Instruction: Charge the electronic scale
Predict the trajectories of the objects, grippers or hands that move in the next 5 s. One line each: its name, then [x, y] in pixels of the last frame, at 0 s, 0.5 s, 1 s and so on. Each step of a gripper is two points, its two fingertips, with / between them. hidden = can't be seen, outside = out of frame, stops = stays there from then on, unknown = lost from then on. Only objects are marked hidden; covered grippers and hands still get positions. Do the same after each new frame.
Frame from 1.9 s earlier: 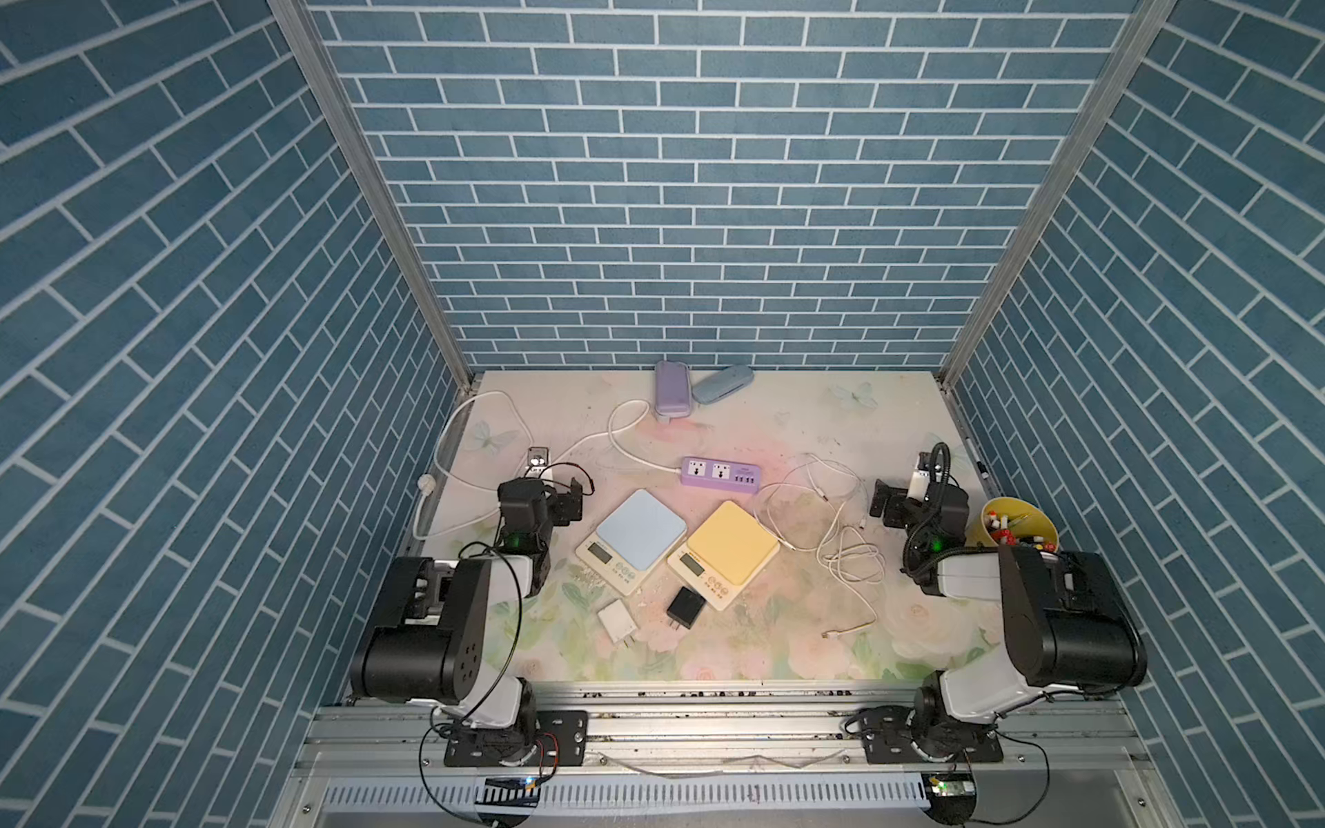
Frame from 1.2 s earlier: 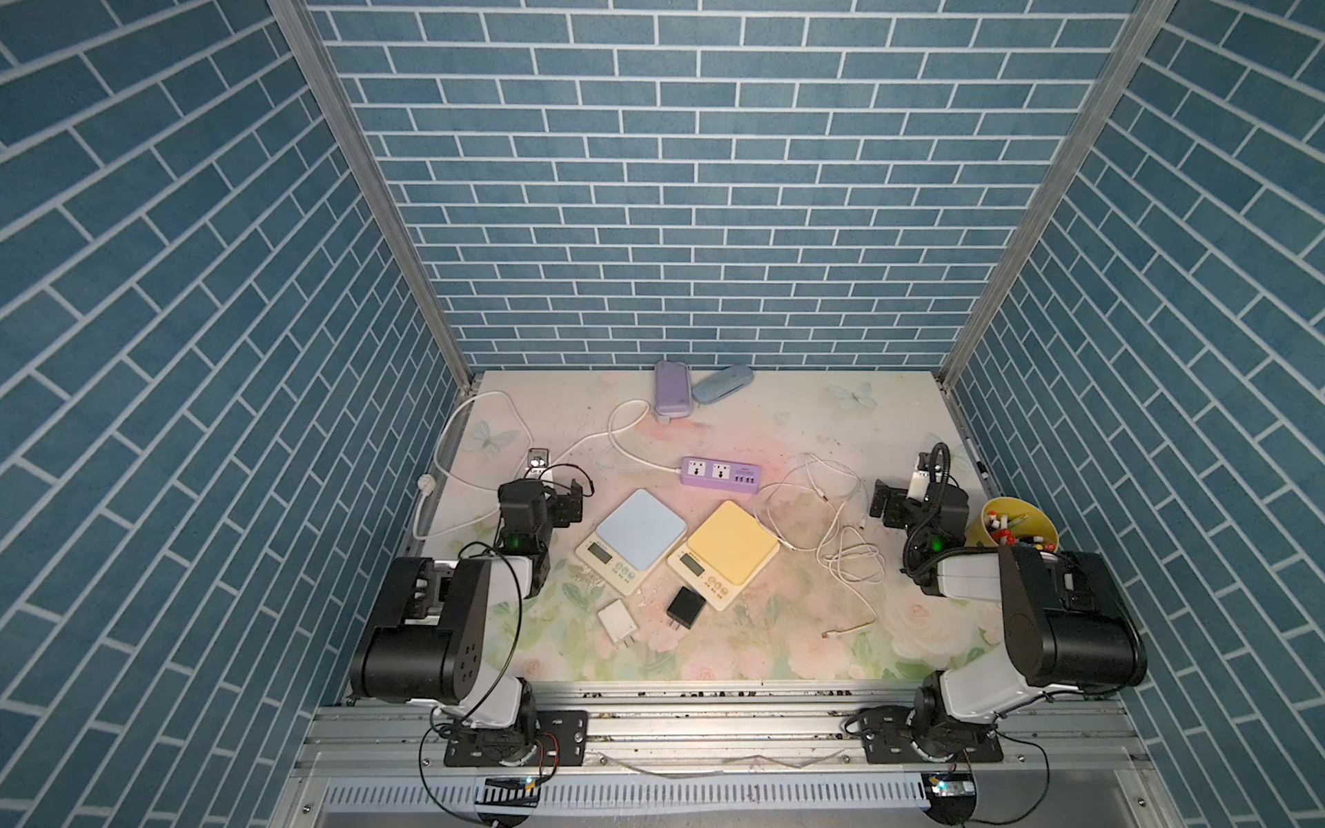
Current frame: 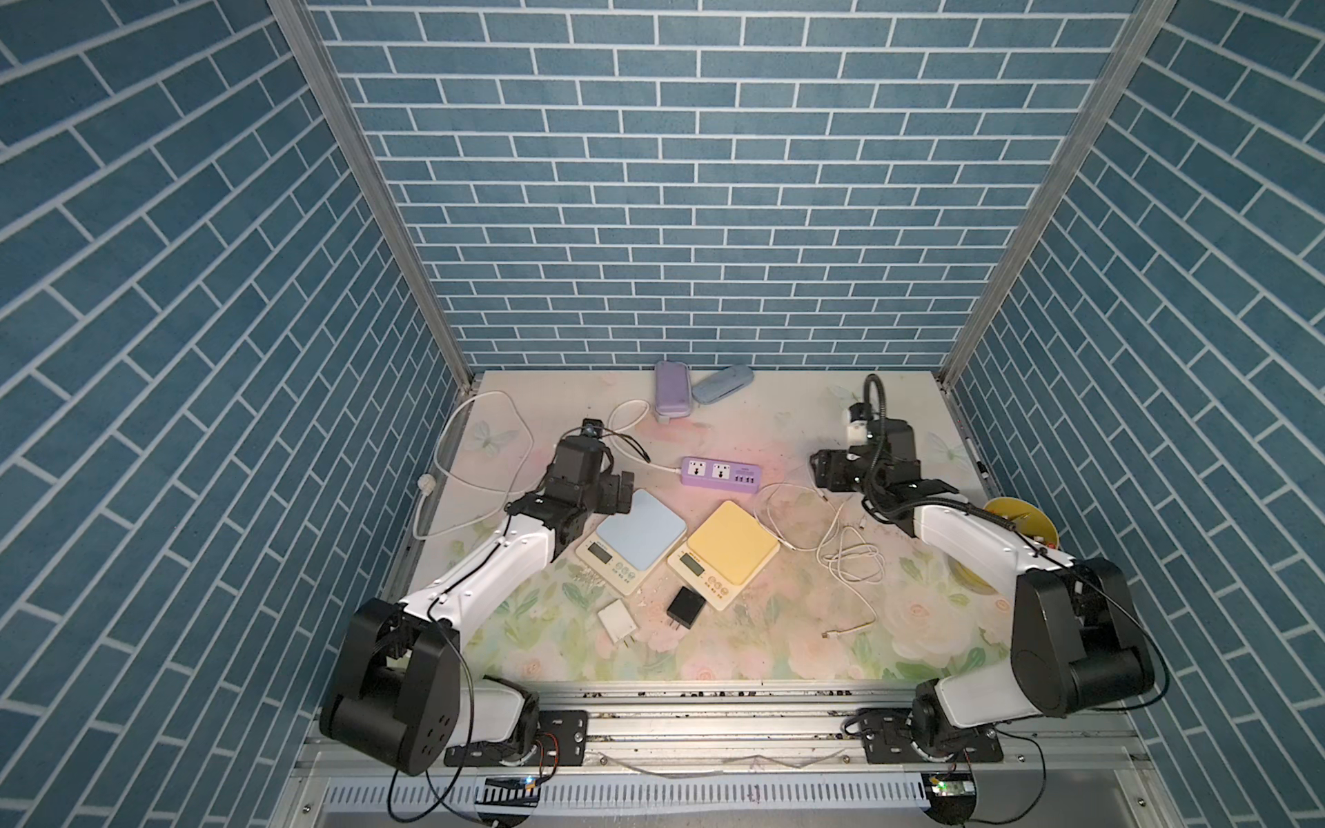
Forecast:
black charger plug: [685, 607] hidden hidden hidden [737, 511] [739, 511] [739, 495] [724, 476] [708, 457] stops
robot's left gripper: [574, 475]/[625, 481] [650, 551]/[694, 584] [662, 595]/[696, 622] [675, 589]/[696, 607] [720, 504]/[739, 524] [732, 498]/[750, 519] [708, 477]/[744, 514] [659, 471]/[695, 482] stops
robot's right gripper: [815, 459]/[849, 459] [769, 494]/[802, 492] [770, 494]/[804, 494] [776, 486]/[808, 487] [739, 484]/[764, 486] [732, 508]/[745, 511] [738, 503]/[746, 499] [722, 468]/[728, 460] [706, 462]/[710, 453] [699, 461]/[702, 452] [709, 457]/[712, 448]

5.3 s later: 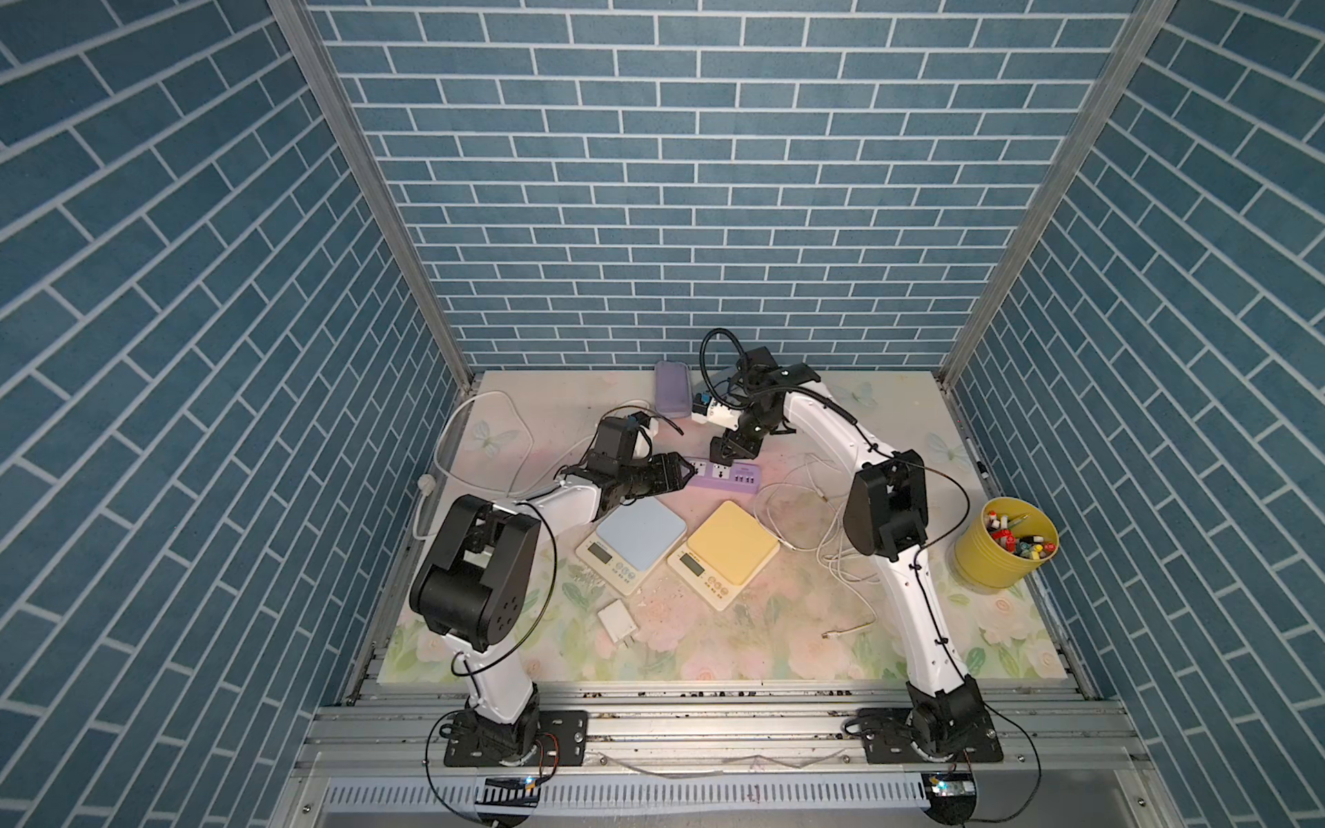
robot's left gripper: [666, 476]/[693, 470] [666, 477]/[693, 470] [666, 478]/[693, 471] [667, 478]/[694, 471] [667, 478]/[694, 471] [662, 475]/[689, 468] [672, 480]/[703, 480] [705, 494]/[736, 498] [698, 499]/[729, 504] [697, 497]/[728, 503] [734, 480]/[753, 492]
robot's right gripper: [720, 458]/[723, 449] [722, 466]/[724, 457] [721, 463]/[722, 454] [729, 464]/[730, 455] [728, 469]/[729, 460] [726, 455]/[734, 432] [765, 476]/[781, 463] [781, 543]/[792, 538] [781, 544]/[785, 542] [781, 536]/[782, 536] [771, 461]/[772, 461]

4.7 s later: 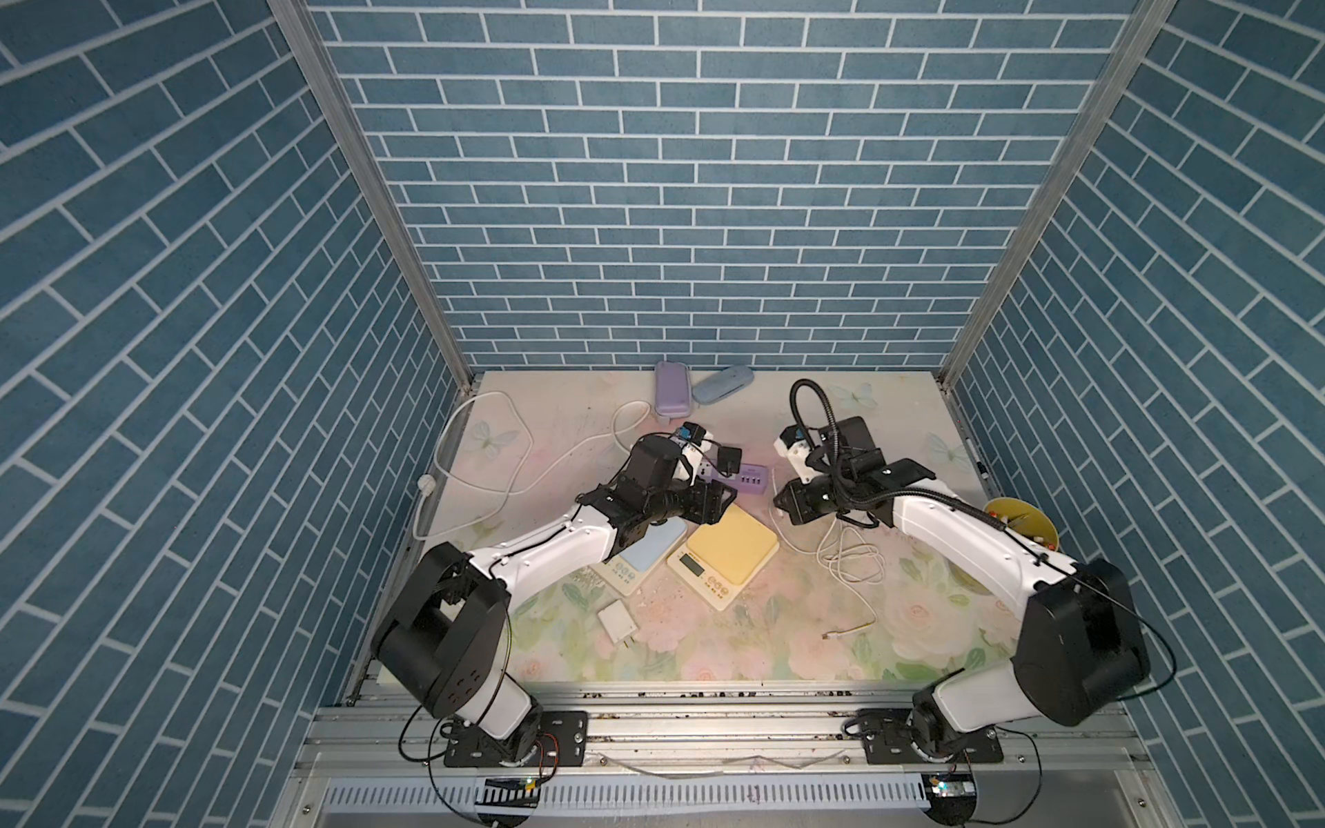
white charging cable: [805, 505] [803, 497] [796, 488] [789, 481] stops
robot's left gripper: [707, 484]/[736, 493] [736, 483]/[754, 495] [717, 464]/[735, 472] [695, 461]/[712, 461] [703, 449]/[719, 447] [706, 445]/[721, 443] [706, 445]/[722, 442] [707, 445]/[722, 442] [710, 441]/[725, 437] [718, 431]/[728, 428] [727, 437]/[728, 436]
robot's right gripper: [777, 501]/[778, 501] [765, 462]/[766, 462] [743, 451]/[743, 451] [720, 450]/[720, 450] [724, 436]/[724, 436] [724, 444]/[724, 443] [724, 443]/[724, 443] [725, 442]/[725, 442] [726, 447]/[726, 446] [726, 447]/[726, 446] [729, 459]/[732, 450]

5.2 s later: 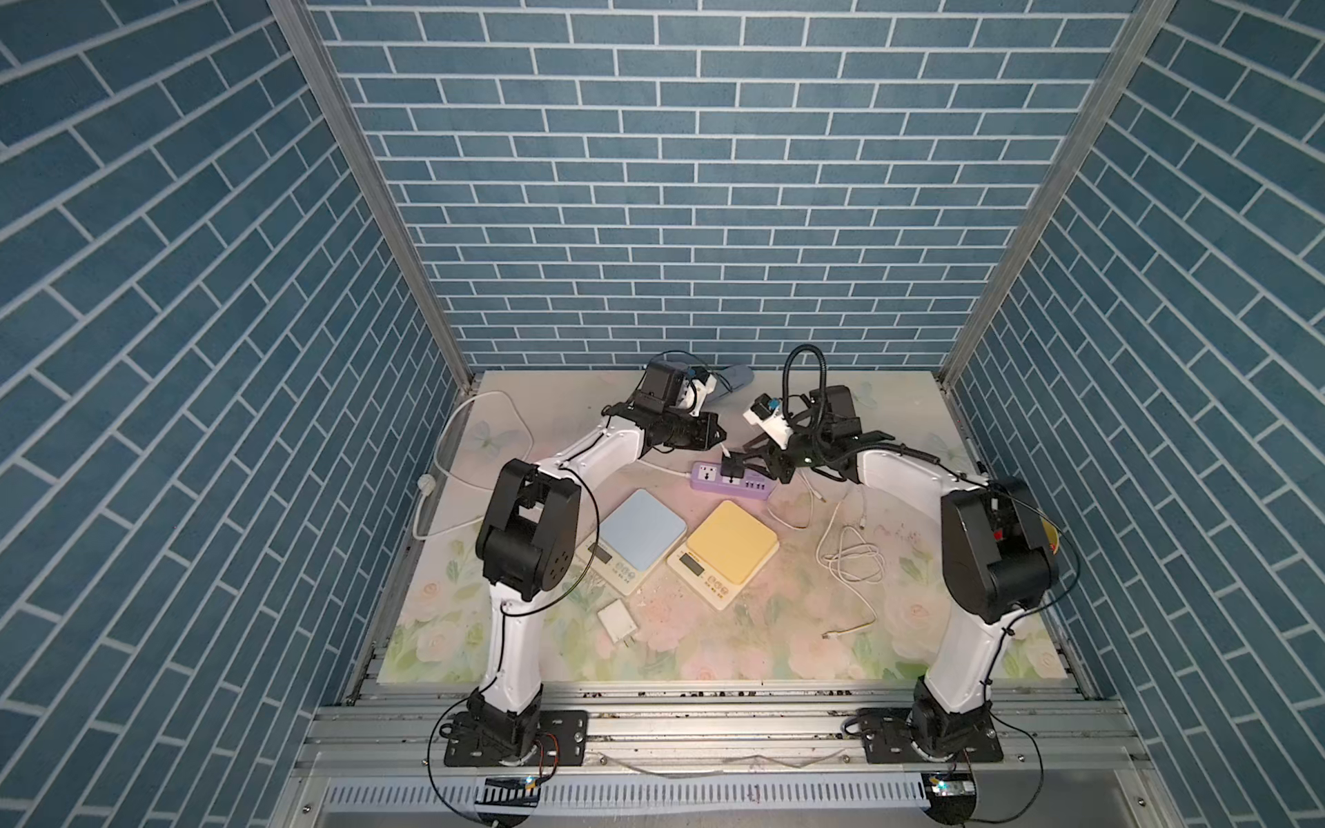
robot's left gripper: [724, 435]/[725, 435] [728, 447]/[729, 447] [727, 464]/[728, 465] [726, 469]/[727, 469] [726, 471]/[726, 471] [711, 464]/[725, 470] [706, 468]/[718, 473] [710, 481]/[718, 484] [714, 487]/[715, 487] [705, 481]/[706, 481] [730, 439]/[732, 439]
robot's right gripper: [739, 460]/[745, 449] [763, 452]/[772, 435] [742, 465]/[745, 446] [739, 446]/[742, 425] [729, 452]/[729, 451] [726, 453]/[726, 452] [733, 461]/[733, 460] [734, 459]/[734, 458] [735, 461]/[735, 461] [737, 466]/[741, 444] [793, 452]/[803, 449]

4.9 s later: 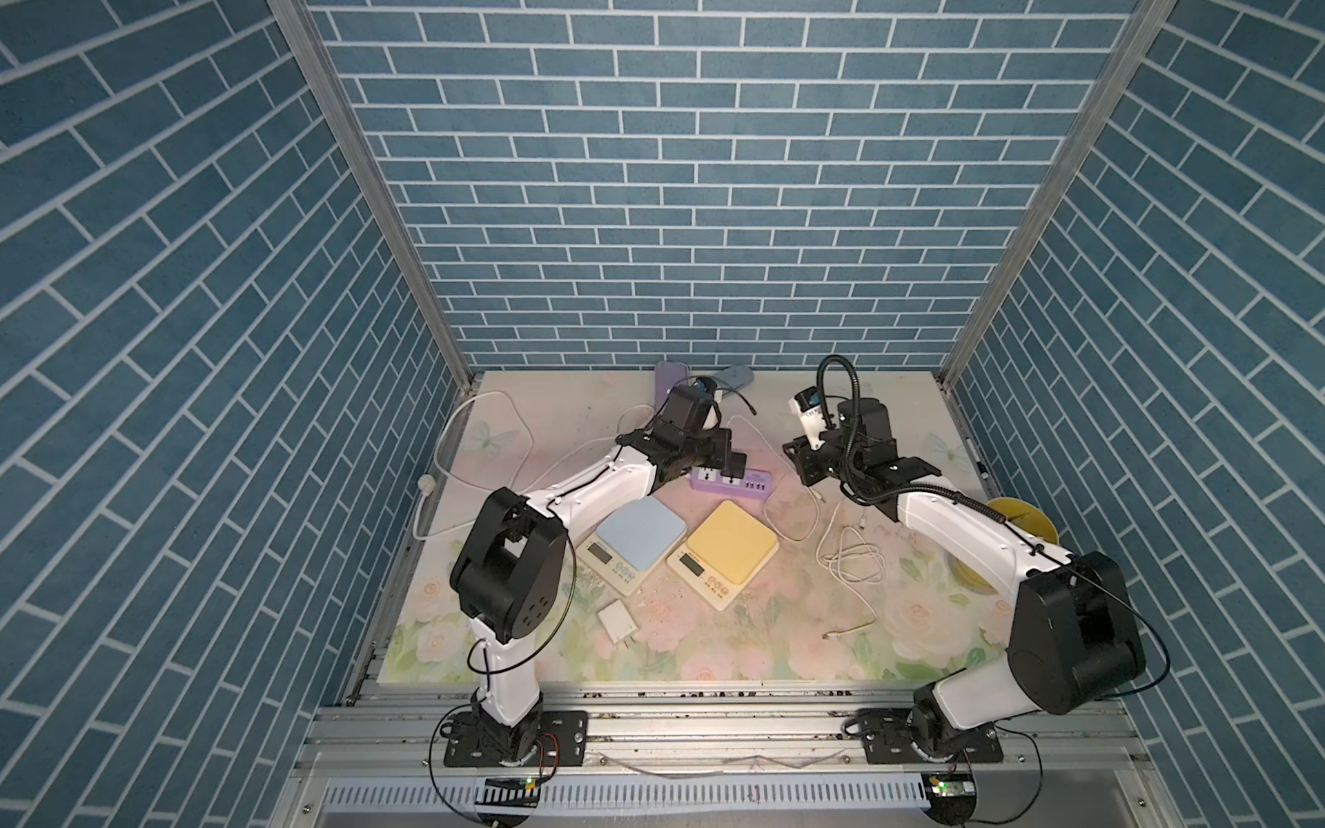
robot's right gripper: [783, 448]/[793, 443] [793, 454]/[800, 454] [787, 471]/[794, 473] [775, 480]/[782, 482] [767, 488]/[772, 490] stops

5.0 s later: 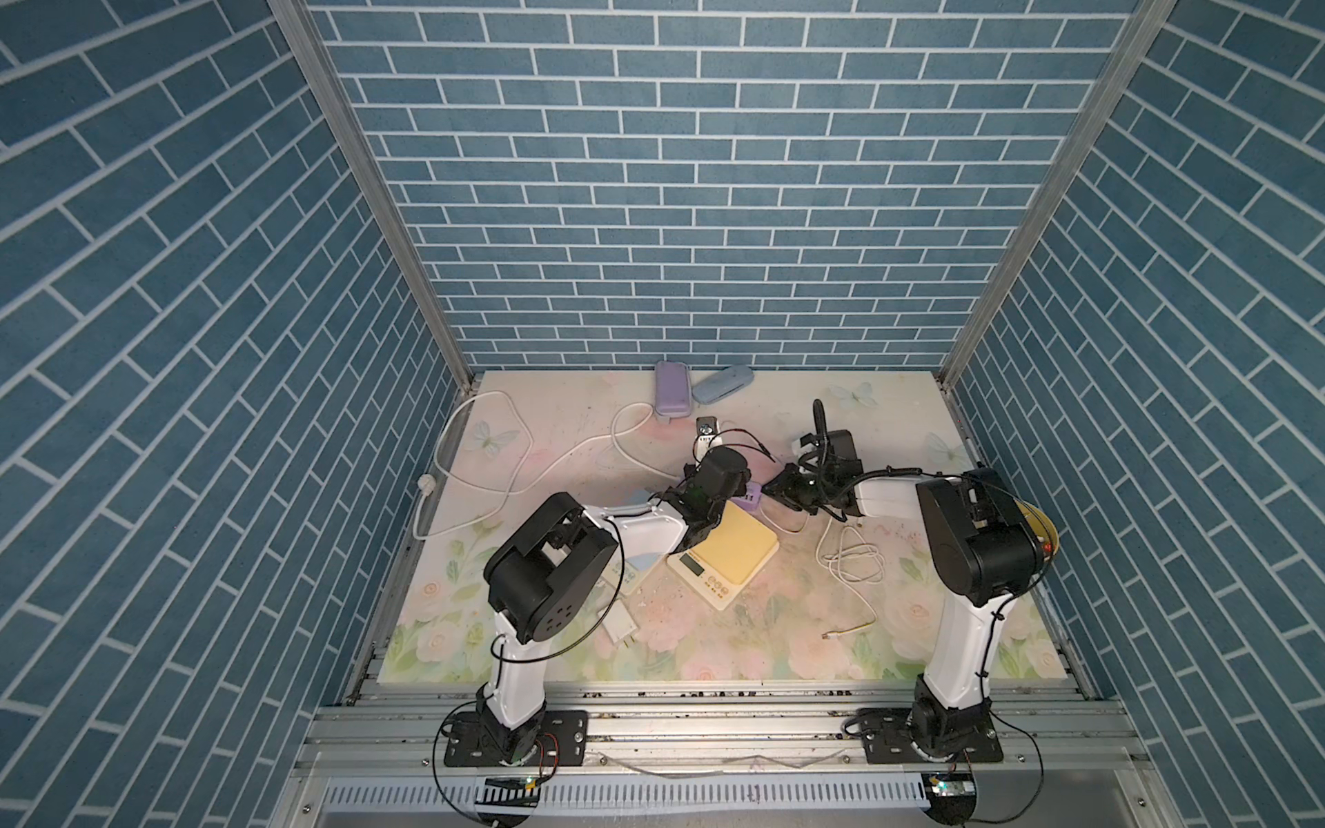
white charging cable: [787, 482] [787, 482] [784, 480] [783, 479] [785, 476] [788, 472] [792, 467] [793, 465] [793, 462] [797, 448] [814, 418]
robot's left gripper: [723, 458]/[725, 458] [713, 466]/[736, 465] [692, 455]/[730, 459] [680, 483]/[705, 486] [703, 482]/[724, 486] [696, 467]/[719, 470] [692, 460]/[716, 465] [686, 464]/[710, 468] [681, 464]/[705, 468] [673, 448]/[699, 454] [692, 451]/[723, 466]
robot's right gripper: [762, 489]/[765, 492] [761, 485]/[765, 488] [781, 465]/[788, 468] [808, 506]/[820, 509] [820, 483]/[831, 485] [871, 467]/[880, 470] [864, 470]/[878, 473] [845, 462]/[860, 460] [853, 467]/[855, 466] [885, 439]/[886, 439] [878, 434]/[878, 434]

